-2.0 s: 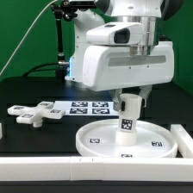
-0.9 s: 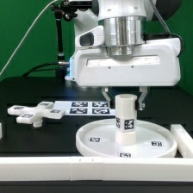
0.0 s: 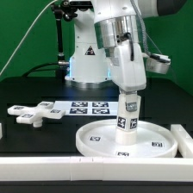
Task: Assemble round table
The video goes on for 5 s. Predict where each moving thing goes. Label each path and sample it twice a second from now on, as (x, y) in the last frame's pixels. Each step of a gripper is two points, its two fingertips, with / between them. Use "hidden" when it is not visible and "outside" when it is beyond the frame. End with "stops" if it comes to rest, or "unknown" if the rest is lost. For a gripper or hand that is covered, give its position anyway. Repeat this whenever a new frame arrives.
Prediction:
gripper: (127, 107)/(132, 110) (129, 106)/(132, 111) (127, 104)/(145, 108) (119, 104)/(151, 105) (116, 105)/(151, 103) (120, 107)/(149, 102) (121, 108)/(144, 102) (128, 109)/(137, 102) (133, 109)/(129, 102) (131, 108)/(127, 103) (129, 107)/(132, 103)

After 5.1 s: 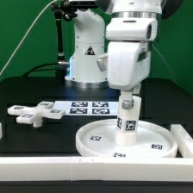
gripper: (128, 108)/(134, 103) (124, 108)/(138, 104) (119, 106)/(139, 104) (116, 106)/(137, 106) (117, 105)/(136, 106) (121, 104)/(131, 106) (124, 104)/(130, 107) (109, 84)/(130, 83) (103, 83)/(123, 81) (74, 88)/(100, 85) (68, 88)/(95, 85)

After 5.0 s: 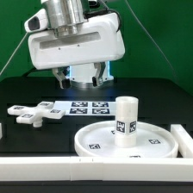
gripper: (68, 88)/(95, 85) (57, 87)/(88, 85) (54, 89)/(84, 86) (44, 91)/(73, 87) (22, 95)/(51, 91) (21, 99)/(50, 96) (22, 105)/(49, 101) (22, 107)/(50, 103) (23, 108)/(50, 103) (22, 109)/(49, 105) (22, 110)/(49, 106)

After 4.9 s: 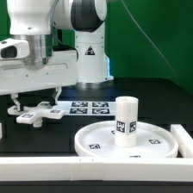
white cross-shaped table base: (36, 113) (36, 113) (36, 113) (36, 113) (36, 113) (36, 113) (37, 113) (37, 112) (40, 108) (57, 88) (82, 76)
gripper: (22, 110)/(49, 106) (22, 111)/(49, 106) (23, 111)/(50, 106) (23, 111)/(50, 106) (23, 110)/(50, 105) (23, 112)/(49, 106) (24, 115)/(50, 109) (28, 114)/(46, 110) (28, 114)/(46, 110) (43, 87)/(62, 84) (82, 75)/(103, 73)

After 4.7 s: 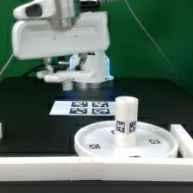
white cross-shaped table base: (67, 77) (92, 75) (117, 72) (124, 77) (126, 83) (128, 86) (128, 87) (126, 88) (125, 90) (125, 92) (125, 95)
gripper: (60, 74)/(81, 72) (81, 75)/(102, 73) (100, 69)/(122, 66) (110, 73)/(132, 70) (117, 84)/(137, 79) (117, 86)/(138, 81) (116, 85)/(137, 81) (117, 84)/(137, 80) (113, 91)/(133, 86) (115, 96)/(134, 91) (115, 96)/(134, 91)

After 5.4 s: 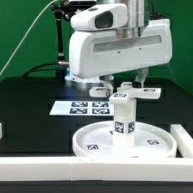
white cross-shaped table base: (125, 95) (128, 95) (129, 95) (129, 95) stops
gripper: (115, 96)/(135, 91) (117, 94)/(141, 93) (119, 93)/(140, 95) (122, 92)/(138, 96) (128, 93)/(130, 97) (131, 93)/(125, 98) (134, 86)/(127, 93) (131, 77)/(135, 79) (128, 84)/(156, 83) (123, 86)/(158, 81) (126, 88)/(160, 80)

